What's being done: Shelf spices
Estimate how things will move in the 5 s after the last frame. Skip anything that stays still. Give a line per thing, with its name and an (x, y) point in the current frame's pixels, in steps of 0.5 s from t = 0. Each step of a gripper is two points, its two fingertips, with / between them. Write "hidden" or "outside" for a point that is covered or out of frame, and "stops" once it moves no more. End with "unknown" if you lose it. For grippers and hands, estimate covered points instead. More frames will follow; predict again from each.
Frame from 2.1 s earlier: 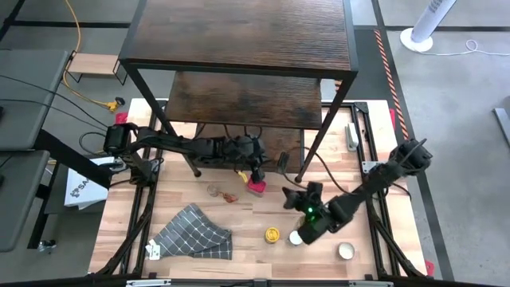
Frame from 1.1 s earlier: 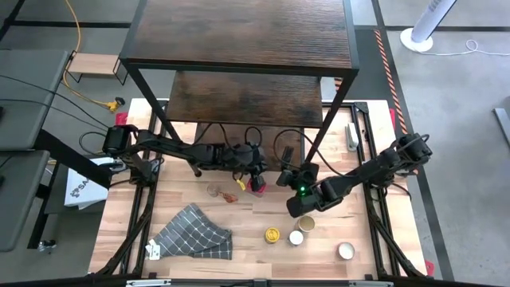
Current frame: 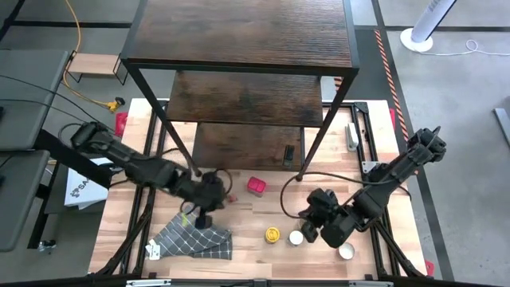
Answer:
yellow-lidded spice jar: (272, 234) (272, 234) (272, 234) (272, 234) (272, 234) (272, 234) hidden hidden hidden hidden (247, 202)
robot's left gripper: (225, 207)/(225, 207) (210, 210)/(210, 211) (196, 217)/(194, 224) (192, 218)/(189, 234) (210, 222)/(211, 239) (220, 236)/(224, 250) (222, 233)/(228, 246) (223, 233)/(228, 246) (224, 231)/(228, 246) (225, 201)/(227, 220) (239, 190)/(237, 209)
robot's right gripper: (299, 214)/(299, 214) (296, 223)/(296, 222) (285, 220)/(289, 213) (271, 215)/(275, 210) (268, 238)/(268, 228) (274, 250)/(271, 237) (273, 247)/(268, 229) (272, 245)/(267, 227) (270, 238)/(268, 225) (264, 219)/(265, 206) (247, 205)/(250, 191)

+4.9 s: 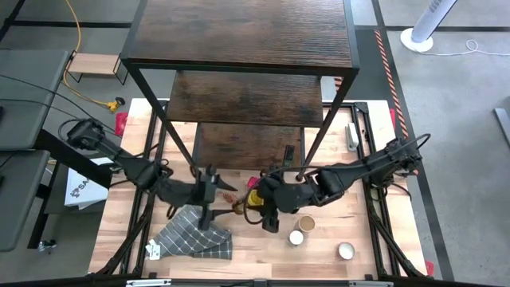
yellow-lidded spice jar: (248, 203) (244, 200) (243, 199) (242, 199) (271, 171) (266, 150) (269, 152) (268, 159) stops
robot's left gripper: (237, 191)/(236, 211) (242, 194)/(240, 212) (245, 199)/(244, 211) (239, 200)/(239, 212) (272, 171)/(278, 179) (265, 150)/(273, 155) (267, 149)/(279, 157) (266, 142)/(281, 154) (259, 132)/(272, 148) (271, 155)/(271, 155) (273, 154)/(273, 154)
robot's right gripper: (248, 206)/(250, 193) (243, 204)/(245, 190) (243, 204)/(245, 189) (270, 196)/(276, 175) (292, 188)/(305, 173) (293, 190)/(306, 174) (293, 190)/(306, 173) (293, 189)/(306, 172) (293, 189)/(306, 172) (293, 184)/(306, 168) (293, 184)/(306, 167)

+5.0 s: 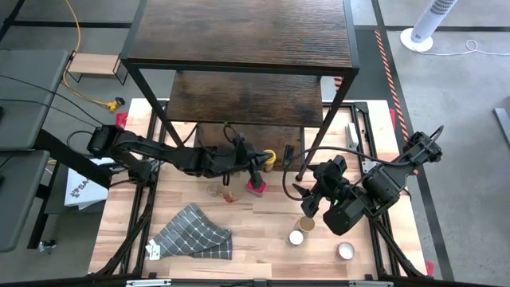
yellow-lidded spice jar: (268, 160) (268, 160) (269, 160) (269, 159) (270, 158) (270, 158) (273, 155) (275, 152) stops
robot's left gripper: (273, 154)/(273, 154) (270, 158)/(270, 158) (271, 148)/(271, 148) (271, 153)/(271, 153) (268, 152)/(268, 152) (263, 177)/(263, 177) (269, 163)/(269, 163) (257, 183)/(257, 183) (213, 223)/(213, 223) (207, 220)/(207, 225) (197, 214)/(195, 227)
robot's right gripper: (293, 184)/(306, 167) (293, 183)/(306, 166) (292, 182)/(306, 165) (291, 177)/(305, 161) (291, 178)/(305, 162) (302, 187)/(315, 171) (303, 186)/(316, 170) (304, 192)/(317, 175) (303, 199)/(315, 181) (293, 201)/(304, 183) (284, 216)/(295, 201)

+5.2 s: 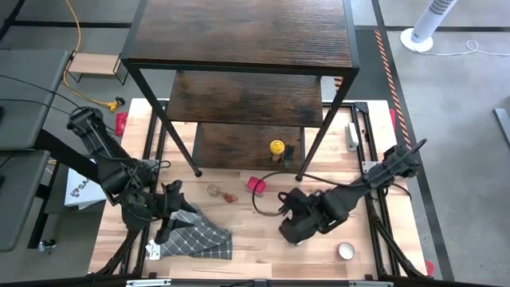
white-lidded spice bottle: (295, 238) hidden hidden hidden hidden hidden hidden hidden (238, 190) (236, 189) (235, 185)
robot's left gripper: (197, 213)/(195, 225) (199, 206)/(199, 218) (202, 202)/(202, 213) (203, 202)/(204, 213) (205, 208)/(206, 219) (205, 208)/(207, 218) (206, 206)/(207, 216) (216, 191)/(216, 204) (233, 179)/(232, 192) (244, 180)/(241, 197) (241, 181)/(238, 199)
robot's right gripper: (286, 223)/(300, 209) (282, 234)/(300, 229) (284, 247)/(292, 229) (297, 249)/(295, 228) (297, 252)/(291, 233) (297, 251)/(287, 235) (292, 243)/(287, 234) (256, 204)/(256, 192) (239, 194)/(241, 182) (238, 190)/(240, 178) (238, 189)/(239, 177)

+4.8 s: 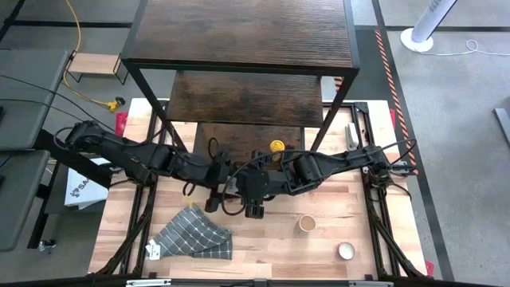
white-lidded spice bottle: (234, 186) (236, 184) (243, 182) (248, 167) (252, 150) (254, 152) (256, 158) stops
robot's left gripper: (244, 181)/(241, 199) (241, 180)/(239, 192) (239, 180)/(240, 191) (241, 155)/(247, 163) (251, 149)/(258, 155) (254, 151)/(261, 157) (254, 151)/(266, 162) (249, 135)/(262, 151) (215, 136)/(226, 156) (212, 200)/(210, 222) (222, 211)/(211, 231)
robot's right gripper: (237, 189)/(238, 177) (238, 191)/(240, 179) (247, 190)/(253, 168) (278, 165)/(295, 146) (281, 162)/(299, 143) (286, 157)/(305, 139) (288, 155)/(307, 135) (290, 152)/(309, 132) (285, 172)/(299, 149) (259, 212)/(266, 188) (269, 224)/(275, 204)

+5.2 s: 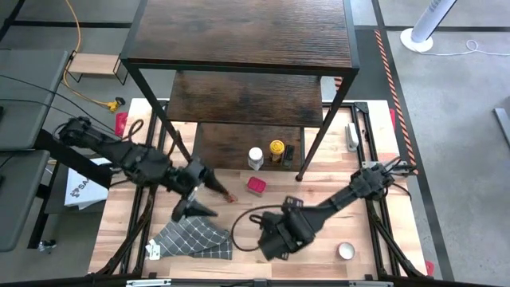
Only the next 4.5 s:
tan-lidded spice jar: hidden hidden (305, 224) hidden hidden hidden hidden hidden hidden (257, 197)
robot's left gripper: (228, 195)/(218, 216) (239, 198)/(237, 214) (238, 229)/(234, 246) (234, 214)/(227, 231) (225, 219)/(217, 237) (223, 221)/(220, 240) (226, 215)/(231, 232) (237, 208)/(242, 227) (260, 192)/(258, 217) (261, 196)/(254, 219)
robot's right gripper: (277, 234)/(283, 214) (295, 258)/(307, 238) (308, 228)/(326, 221) (293, 219)/(311, 217) (293, 221)/(311, 217) (296, 232)/(312, 223) (298, 229)/(309, 219) (289, 224)/(296, 211) (270, 206)/(277, 191) (253, 205)/(260, 190)

